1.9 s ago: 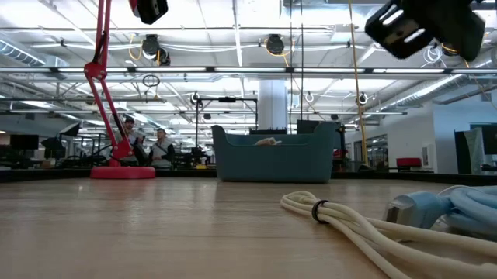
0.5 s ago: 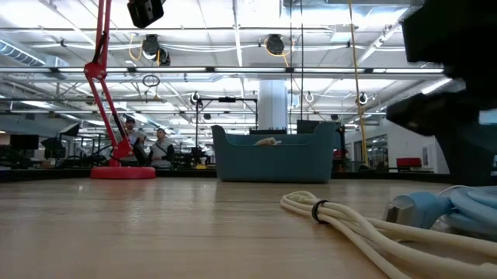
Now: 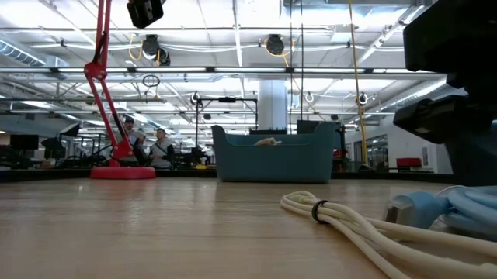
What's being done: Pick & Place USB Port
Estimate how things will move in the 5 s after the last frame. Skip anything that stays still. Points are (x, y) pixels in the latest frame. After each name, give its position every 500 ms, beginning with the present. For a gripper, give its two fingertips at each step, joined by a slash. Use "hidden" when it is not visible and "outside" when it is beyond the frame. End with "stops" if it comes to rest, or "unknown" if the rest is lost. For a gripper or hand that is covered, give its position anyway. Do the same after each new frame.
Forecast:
coiled light blue cable: (454, 212) (444, 192) (376, 61) (311, 48) (290, 55) (293, 72) (295, 89) (292, 114) (285, 130) (286, 137) (288, 141)
robot's left gripper: outside outside outside outside (218, 4)/outside (247, 30)/(250, 13) (249, 33)/(252, 16) (249, 34)/(252, 17) (252, 31)/(255, 14) stops
robot's right gripper: outside/(494, 246) (489, 226)/(477, 224) (346, 94)/(345, 95) (300, 57)/(302, 58) (294, 61)/(296, 62) (292, 54)/(294, 54) (294, 79)/(294, 78) (299, 119)/(299, 118) (291, 129)/(292, 128) (298, 136)/(298, 136) (306, 147)/(307, 146)

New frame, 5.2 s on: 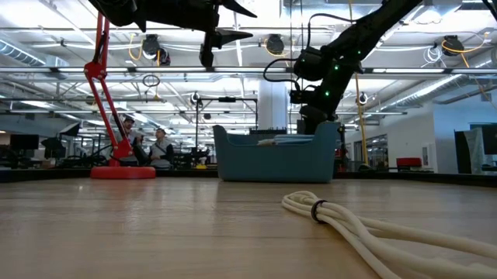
robot's left gripper: (252, 29)/(256, 12) (252, 29)/(256, 12) (252, 30)/(256, 13) (259, 18)/outside outside outside outside outside outside outside outside
robot's right gripper: (307, 148)/(308, 147) (301, 146)/(304, 144) (282, 87)/(288, 88) outside outside outside outside/(344, 7) (327, 107)/(293, 100) (367, 175)/(322, 163) (345, 180)/(291, 168) (383, 224)/(320, 211)

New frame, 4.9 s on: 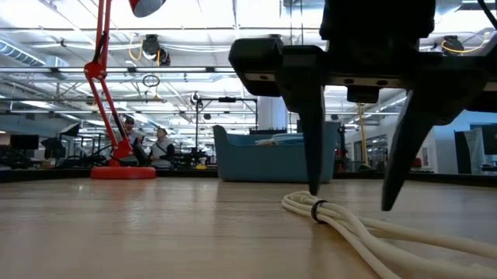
cream cable with black tie: (390, 236) (390, 236) (329, 204) (268, 172) (254, 142) (227, 50) hidden hidden hidden hidden hidden
robot's right gripper: (387, 226)/(325, 213) (363, 235)/(302, 219) (320, 242)/(309, 239) (263, 184)/(263, 184) (271, 144)/(271, 144) (232, 57)/(232, 57) outside outside outside outside outside

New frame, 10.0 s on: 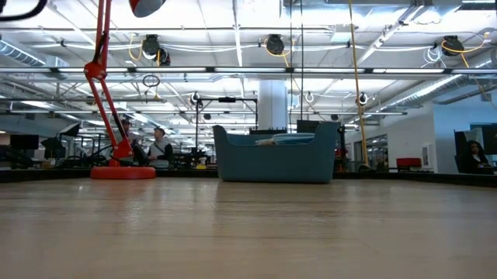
coiled light blue cable: (290, 140) (290, 140) (290, 140) (290, 140) (290, 140) (290, 140) (290, 140) (290, 140) (280, 141) stops
teal plastic bin: (276, 155) (276, 155) (276, 155) (276, 155) (276, 155) (276, 155) (276, 155) (276, 155) (266, 156) stops
robot's left gripper: outside outside outside outside (75, 41)/(88, 26) (124, 48)/(130, 36) (136, 70)/(141, 61) (137, 74)/(141, 64) (141, 78)/(146, 69) stops
robot's right gripper: outside outside outside outside outside outside (284, 47)/(284, 48) (305, 125)/(305, 125) (299, 158)/(299, 158) (304, 155)/(304, 155) (309, 149)/(309, 149)

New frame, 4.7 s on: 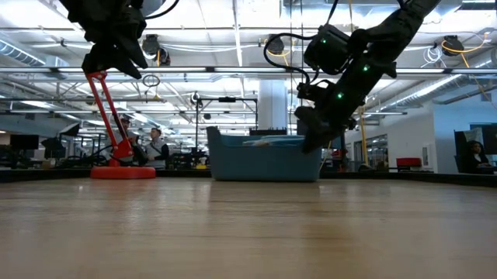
robot's left gripper: (142, 77)/(148, 68) (142, 77)/(148, 68) (145, 84)/(151, 75) (92, 98)/(93, 92) outside outside (24, 31)/(24, 31) outside outside outside outside
robot's right gripper: (305, 153)/(305, 153) (310, 149)/(310, 149) (277, 132)/(277, 132) (251, 81)/(251, 81) (266, 58)/(266, 58) (269, 62)/(269, 62) (269, 63)/(269, 63) (271, 66)/(271, 66) (269, 65)/(269, 65) (272, 56)/(272, 56) (275, 52)/(275, 52)

